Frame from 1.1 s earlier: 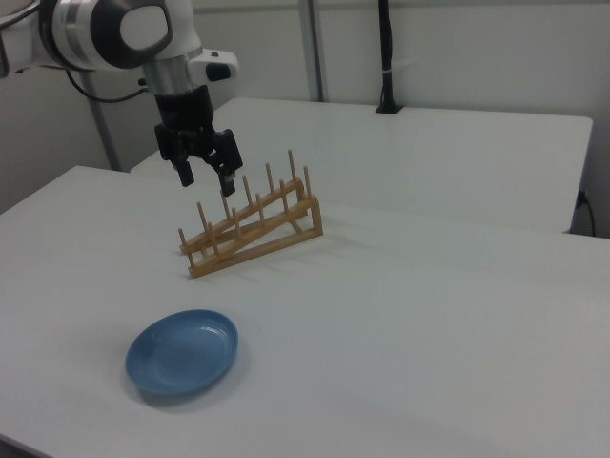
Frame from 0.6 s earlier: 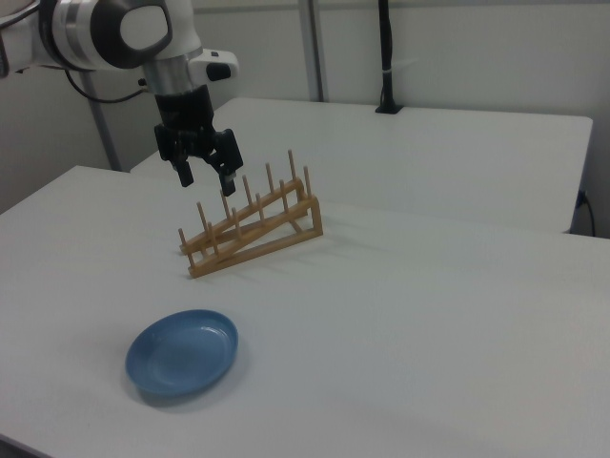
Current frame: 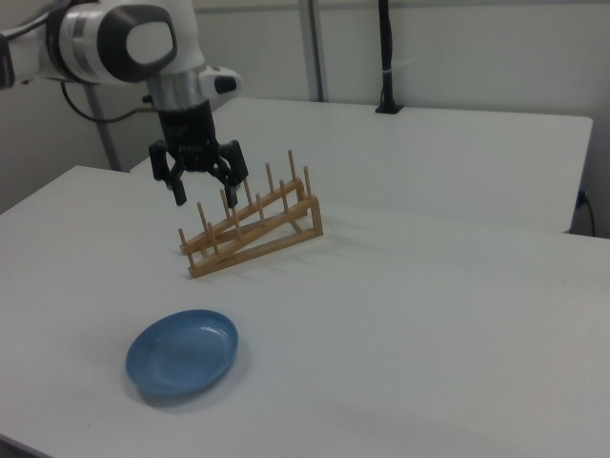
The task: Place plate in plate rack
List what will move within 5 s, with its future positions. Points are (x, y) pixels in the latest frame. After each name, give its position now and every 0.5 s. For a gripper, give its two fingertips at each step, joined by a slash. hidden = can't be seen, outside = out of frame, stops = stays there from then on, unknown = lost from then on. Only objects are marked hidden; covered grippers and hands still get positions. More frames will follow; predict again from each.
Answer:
blue plate: (182, 352) (182, 352) (182, 352) (182, 352) (182, 356) (188, 326) (201, 273) (218, 214) (235, 155) (242, 139) (243, 155)
gripper: (232, 205)/(186, 203) (246, 272)/(196, 273) (257, 338)/(217, 338) (242, 353)/(229, 353) (240, 355)/(232, 355) (247, 327)/(245, 327) (241, 242)/(239, 243) (240, 182)/(238, 182) (258, 143)/(257, 143) (265, 142)/(264, 141) (258, 163)/(257, 163)

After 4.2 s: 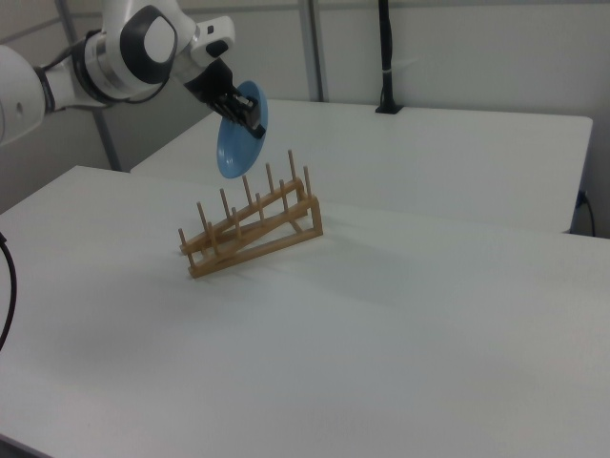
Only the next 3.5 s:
blue plate: (242, 130) (243, 146) (243, 162) (244, 178) (243, 188) stops
gripper: (262, 135)/(261, 135) (260, 152)/(259, 152) (258, 166)/(257, 166) (261, 166)/(256, 166) (264, 162)/(244, 163) (253, 153)/(232, 150) (231, 160)/(204, 154) (232, 189)/(192, 182)

